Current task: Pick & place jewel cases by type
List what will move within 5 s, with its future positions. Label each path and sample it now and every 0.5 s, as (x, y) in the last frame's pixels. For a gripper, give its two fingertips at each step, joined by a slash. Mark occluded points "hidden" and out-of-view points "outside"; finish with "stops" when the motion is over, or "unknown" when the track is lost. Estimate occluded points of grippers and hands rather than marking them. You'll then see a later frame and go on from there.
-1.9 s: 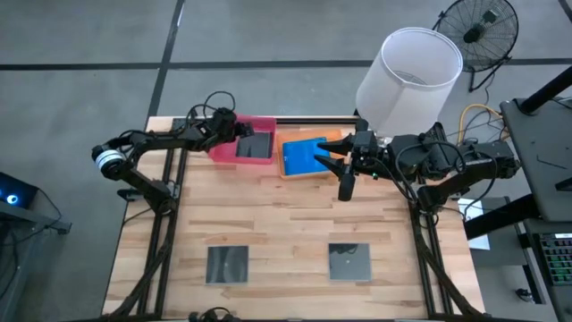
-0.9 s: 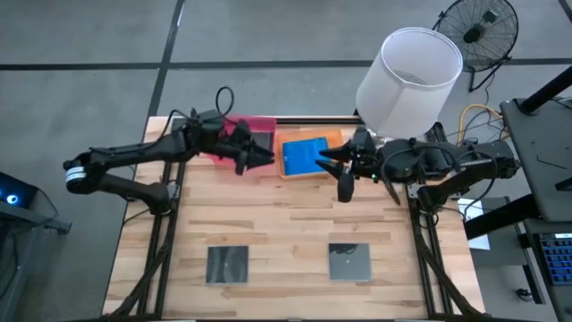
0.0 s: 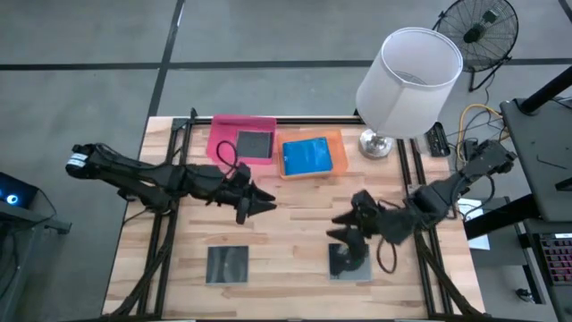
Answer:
black jewel case with clear lid: (349, 261) (349, 261) (349, 261) (349, 261) (349, 261) (349, 261) (349, 261) (340, 260) (326, 260) (320, 260) (320, 260)
robot's left gripper: (275, 200)/(276, 207) (294, 224)/(297, 228) (309, 237)/(313, 240) (313, 240)/(317, 243) (313, 240)/(317, 243) (312, 240)/(317, 243) (312, 241)/(317, 244) (313, 241)/(317, 244) (307, 236)/(313, 238) (305, 235)/(311, 237) (287, 244)/(293, 243)
robot's right gripper: (327, 232)/(332, 221) (347, 262)/(352, 252) (359, 268)/(365, 260) (366, 264)/(375, 260) (370, 265)/(379, 261) (366, 268)/(375, 264) (363, 270)/(373, 267) (351, 270)/(361, 266) (336, 260)/(345, 257) (332, 260)/(340, 256) (327, 260)/(333, 253)

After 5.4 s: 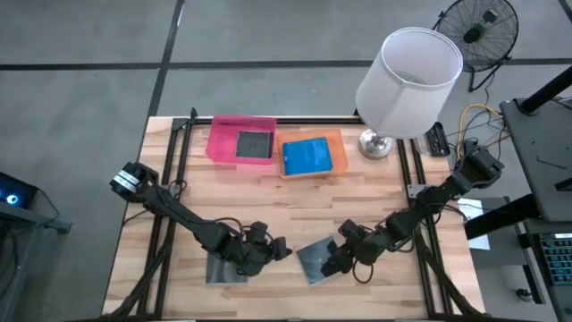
robot's left gripper: (284, 254)/(291, 252) (290, 269)/(297, 266) (297, 274)/(301, 272) (298, 273)/(298, 273) (297, 268)/(297, 268) (296, 263)/(296, 263) (300, 254)/(300, 254) (301, 248)/(301, 248) (295, 253)/(295, 253) (292, 258)/(292, 258) (291, 259)/(291, 259)
robot's right gripper: (328, 259)/(335, 252) (335, 258)/(342, 251) (335, 258)/(342, 251) (342, 256)/(350, 248) (340, 262)/(348, 255) (338, 264)/(346, 257) (333, 268)/(342, 261) (333, 268)/(341, 262) (330, 258)/(339, 254) (336, 252)/(347, 248) (335, 249)/(345, 244)

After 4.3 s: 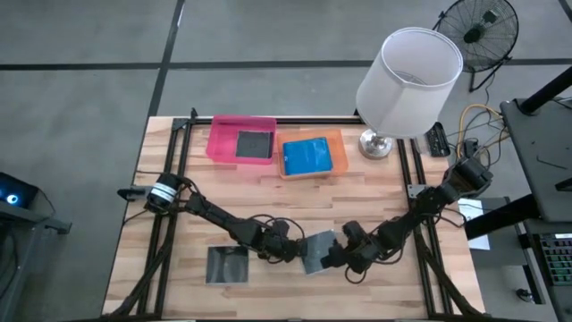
robot's right gripper: (333, 254)/(343, 251) (337, 251)/(347, 246) (330, 246)/(339, 241) (330, 245)/(340, 241) (331, 245)/(340, 241) (328, 248)/(337, 244) (325, 250)/(334, 245) (326, 257)/(334, 252) (326, 257)/(334, 252) (324, 254)/(332, 249) (318, 249)/(326, 244)

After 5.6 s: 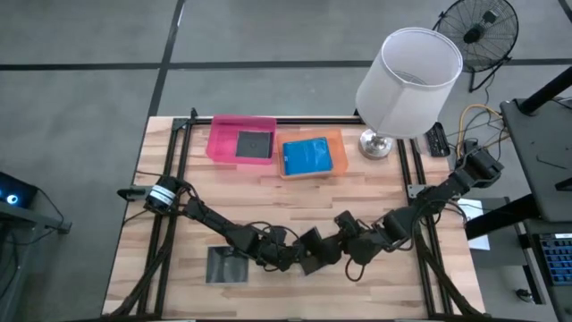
black jewel case with clear lid: (311, 251) (313, 250) (315, 252) (316, 252) (316, 253) (316, 253) (317, 254) (319, 253) (318, 246) (315, 230) (312, 206)
robot's left gripper: (295, 257)/(295, 257) (296, 257)/(296, 257) (296, 257)/(296, 257) (296, 257)/(296, 257) (296, 257)/(296, 257) (296, 257)/(296, 257) (294, 258)/(297, 259) (293, 260)/(299, 263) (285, 264)/(290, 268) (278, 272)/(282, 277) (278, 256)/(281, 262)
robot's right gripper: (315, 246)/(322, 241) (314, 243)/(322, 239) (317, 253)/(325, 248) (320, 254)/(324, 252) (321, 253)/(323, 252) (323, 253)/(325, 252) (325, 253)/(327, 252) (325, 253)/(327, 251) (325, 245)/(325, 244) (321, 231)/(322, 231) (321, 205)/(321, 204)

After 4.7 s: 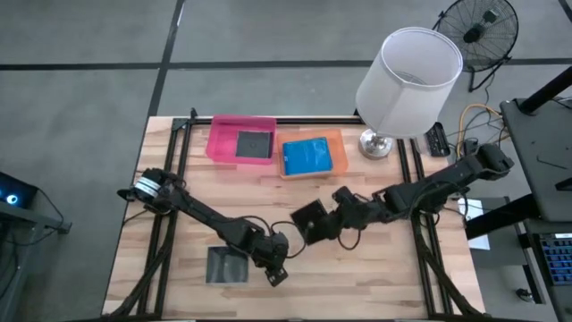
black jewel case with clear lid: (314, 222) (311, 195) (308, 170) (309, 169) (323, 205) (351, 258) (419, 293) (479, 301) (501, 248) (469, 113) (417, 37)
robot's left gripper: (276, 268)/(280, 273) (278, 246)/(281, 252) (272, 216)/(276, 222) (269, 209)/(272, 214) (269, 208)/(272, 213) (267, 208)/(271, 212) (269, 204)/(272, 209) (269, 204)/(272, 209) (272, 204)/(275, 209) (273, 198)/(276, 203) (274, 198)/(277, 202)
robot's right gripper: (320, 222)/(321, 221) (320, 195)/(321, 194) (320, 168)/(321, 167) (328, 169)/(328, 167) (336, 196)/(335, 194) (364, 242)/(363, 240) (424, 281)/(422, 281) (459, 297)/(457, 296) (529, 239)/(528, 237) (514, 98)/(513, 96) (414, 58)/(415, 57)

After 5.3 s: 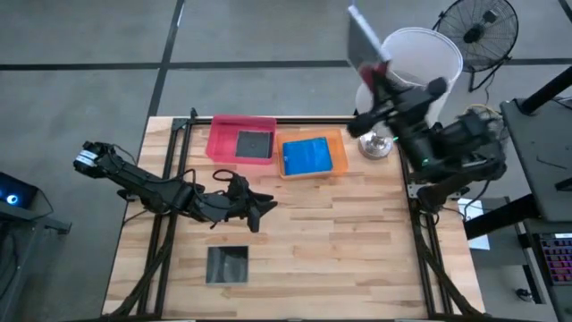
black jewel case with clear lid: (367, 44) (309, 90) (295, 134) (284, 164) (273, 186) (259, 201) (257, 217) (255, 220) (255, 212) stops
robot's left gripper: (274, 198)/(277, 202) (274, 198)/(277, 203) (267, 193)/(269, 200) (252, 183)/(255, 193) (239, 169)/(244, 180) (230, 169)/(232, 181) (225, 182)/(224, 186) (224, 200)/(223, 196) (228, 199)/(225, 193) (235, 203)/(233, 197) (243, 205)/(241, 199)
robot's right gripper: (373, 70)/(375, 69) (320, 107)/(321, 106) (308, 145)/(309, 144) (299, 170)/(299, 169) (291, 195)/(291, 193) (278, 201)/(278, 200) (275, 222)/(275, 220) (274, 222)/(274, 221) (271, 210)/(270, 209) stops

